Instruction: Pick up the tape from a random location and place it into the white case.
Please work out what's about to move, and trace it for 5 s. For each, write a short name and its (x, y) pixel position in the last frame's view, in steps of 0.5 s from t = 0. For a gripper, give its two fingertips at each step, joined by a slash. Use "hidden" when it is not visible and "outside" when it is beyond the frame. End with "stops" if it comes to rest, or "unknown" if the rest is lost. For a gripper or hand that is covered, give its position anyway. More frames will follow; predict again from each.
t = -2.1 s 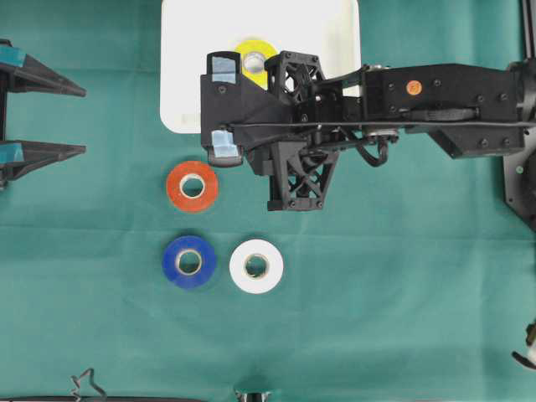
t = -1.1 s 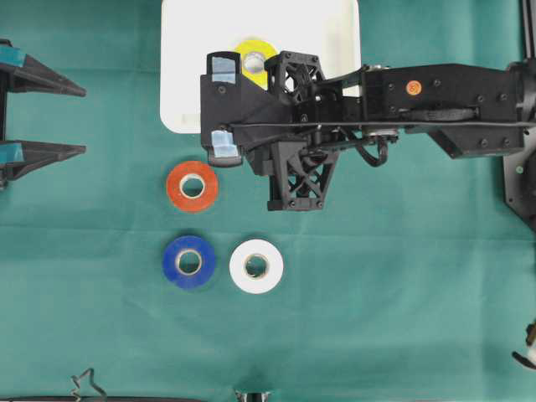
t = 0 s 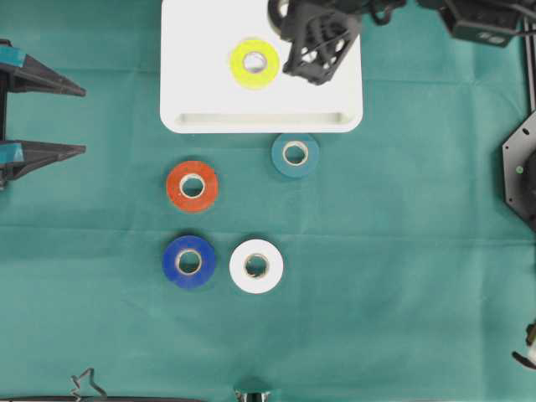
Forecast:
black tape roll: (291, 14) (313, 10) (316, 10) (316, 10) (316, 11) (314, 31) (311, 56) stops
robot's right gripper: (279, 37)/(286, 18) (305, 30)/(313, 11) (304, 30)/(312, 11) (304, 30)/(312, 11) (304, 30)/(312, 12) (301, 57)/(308, 40) (297, 76)/(304, 61) (291, 89)/(312, 46) (302, 63)/(326, 15) (325, 29)/outside (301, 95)/(319, 36)

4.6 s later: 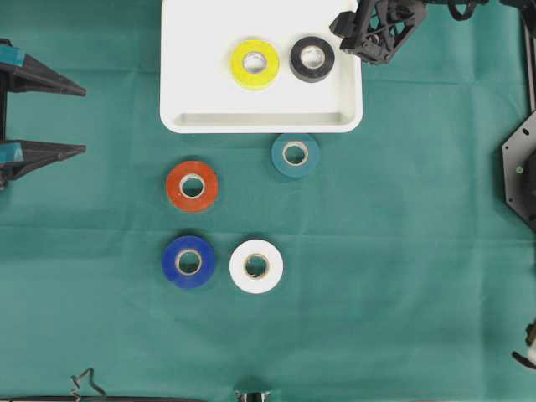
robot's left gripper: (85, 89)/(83, 156) (85, 89)/(83, 156) (85, 89)/(83, 156) (85, 89)/(83, 157) (85, 90)/(83, 157) (85, 90)/(83, 157) (85, 137)/(69, 205) (81, 168)/(54, 236) (112, 179)/(86, 247) (187, 202)/(165, 271) (205, 210)/(183, 277)
robot's right gripper: (325, 29)/outside (296, 131)/(311, 70) (312, 146)/(323, 83) (383, 149)/(387, 84) (414, 173)/(414, 115) stops

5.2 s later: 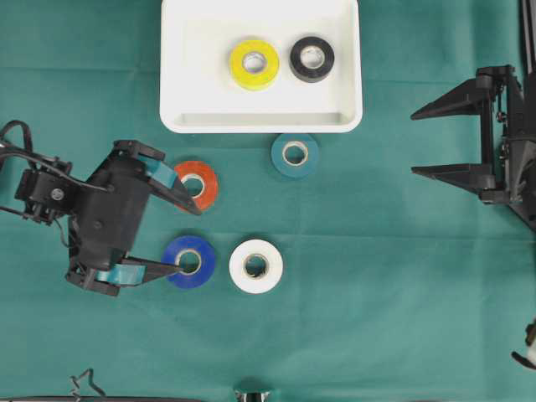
blue tape roll: (188, 262) (188, 262) (188, 262) (188, 262) (188, 262) (188, 262) (188, 262) (188, 262) (187, 263) (183, 262) (177, 262)
robot's left gripper: (201, 211)/(178, 277) (197, 207)/(171, 270) (202, 208)/(175, 271) (205, 208)/(178, 272) (207, 211)/(181, 272) (215, 220)/(191, 274) (214, 226)/(190, 275) (213, 230)/(191, 270) (205, 245)/(199, 257) (204, 244)/(197, 256) (198, 240)/(191, 253)

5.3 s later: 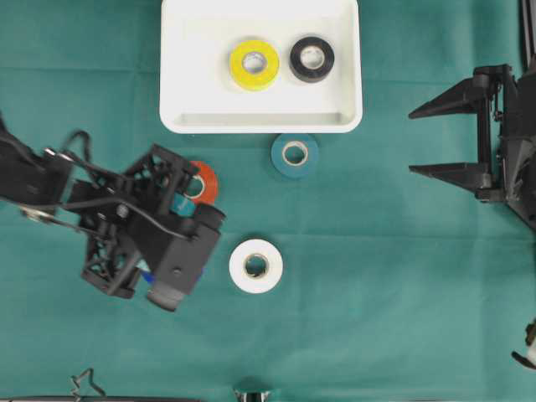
blue tape roll: (172, 260) (161, 259) (161, 259) (161, 259) (173, 203) (186, 146) (181, 59) (173, 29) (201, 21) (206, 22) (204, 24)
robot's left gripper: (192, 235)/(184, 249) (175, 225)/(166, 242) (174, 225)/(165, 242) (174, 225)/(165, 242) (175, 224)/(166, 240) (196, 140)/(191, 157) (183, 24)/(185, 40) outside/(169, 9) outside/(206, 2) outside/(208, 6) outside/(207, 7)

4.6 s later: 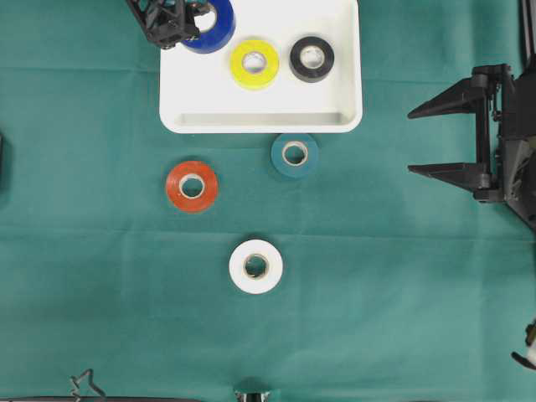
blue tape roll: (205, 23) (204, 25) (203, 27) (202, 45) (201, 62) (200, 64) (205, 68) stops
robot's left gripper: outside/(208, 6) outside/(207, 7) outside/(207, 7) (202, 17)/(205, 31) (200, 39)/(203, 52) (200, 41)/(203, 54) (197, 23)/(208, 72) outside/(207, 49) outside/(200, 32) (210, 49)/(211, 110) (221, 80)/(217, 142)

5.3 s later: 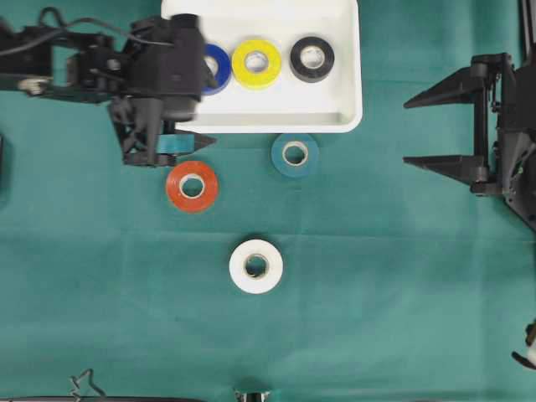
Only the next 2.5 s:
robot's left gripper: (217, 83)/(214, 147) (189, 85)/(185, 156) (150, 77)/(147, 152) (158, 81)/(155, 155) (153, 85)/(149, 157) (155, 89)/(152, 160)
robot's right gripper: (406, 164)/(408, 105) (402, 143)/(406, 81) (397, 136)/(400, 72) (375, 134)/(378, 70) stops

